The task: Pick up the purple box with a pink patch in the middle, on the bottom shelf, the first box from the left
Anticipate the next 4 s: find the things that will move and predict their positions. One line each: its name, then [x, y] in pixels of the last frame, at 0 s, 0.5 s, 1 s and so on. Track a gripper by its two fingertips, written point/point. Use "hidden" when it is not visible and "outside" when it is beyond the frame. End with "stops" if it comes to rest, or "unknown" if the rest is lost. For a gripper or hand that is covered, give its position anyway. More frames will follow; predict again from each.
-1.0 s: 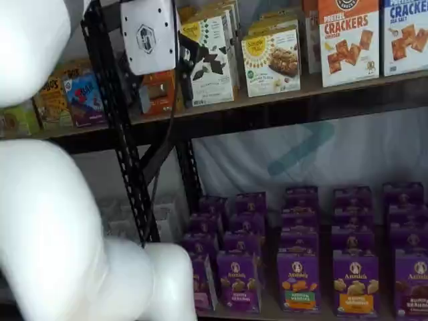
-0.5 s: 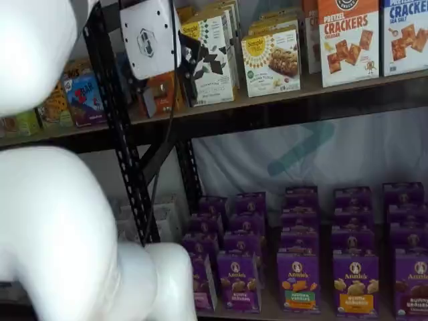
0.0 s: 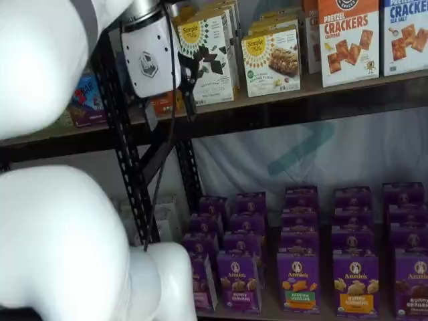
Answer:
gripper: [154, 124]/[190, 116] [158, 158]/[192, 153] [164, 198]/[195, 196] [174, 233]/[203, 231] [177, 260]/[203, 259] [180, 275]/[204, 274] [183, 272]/[206, 272] [187, 267]/[210, 268] [189, 261]/[211, 262]

